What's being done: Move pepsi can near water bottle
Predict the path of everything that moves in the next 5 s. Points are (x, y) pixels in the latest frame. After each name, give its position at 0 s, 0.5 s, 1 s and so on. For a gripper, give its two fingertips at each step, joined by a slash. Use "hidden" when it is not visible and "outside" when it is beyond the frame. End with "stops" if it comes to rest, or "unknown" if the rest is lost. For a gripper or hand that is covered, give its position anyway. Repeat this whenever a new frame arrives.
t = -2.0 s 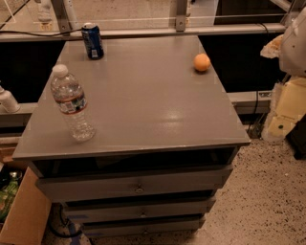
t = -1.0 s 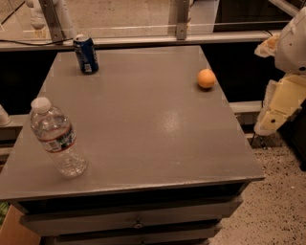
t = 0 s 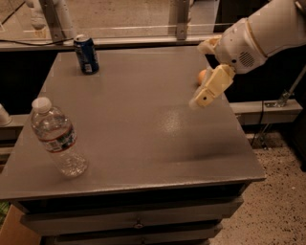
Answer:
robot gripper: (193, 105)/(199, 47) (180, 100)/(189, 45) (166, 95)/(179, 43) (148, 89)/(165, 42) (123, 80)/(144, 41) (107, 76)/(129, 42) (97, 75)/(121, 42) (82, 73)/(108, 40) (74, 69)/(99, 40) (71, 66)/(94, 41) (73, 61)/(91, 43)

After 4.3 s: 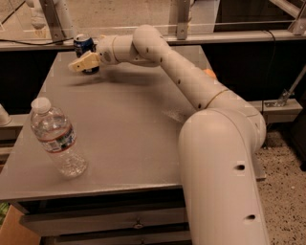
blue pepsi can: (86, 55) (86, 54) (86, 54) (87, 58) (91, 70) (94, 82) (110, 92) (118, 104) (115, 115) (110, 119) (105, 123)
robot gripper: (71, 67)/(95, 40) (73, 63)/(92, 42) (75, 59)/(89, 44) (77, 60)/(88, 48) (81, 73)/(92, 59) (84, 86)/(95, 70) (99, 98)/(111, 78) (108, 111)/(119, 89) (105, 122)/(116, 98) (101, 127)/(111, 101) (96, 132)/(106, 105)

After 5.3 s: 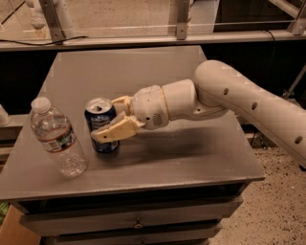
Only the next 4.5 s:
blue pepsi can: (102, 126) (98, 136) (96, 141) stops
robot gripper: (94, 135)/(103, 107) (90, 147)/(98, 115) (89, 154)/(96, 118) (91, 159)/(95, 118) (97, 168)/(95, 115) (108, 174)/(100, 108) (128, 176)/(117, 97) (148, 172)/(144, 88) (155, 173)/(149, 90) (158, 173)/(151, 92)

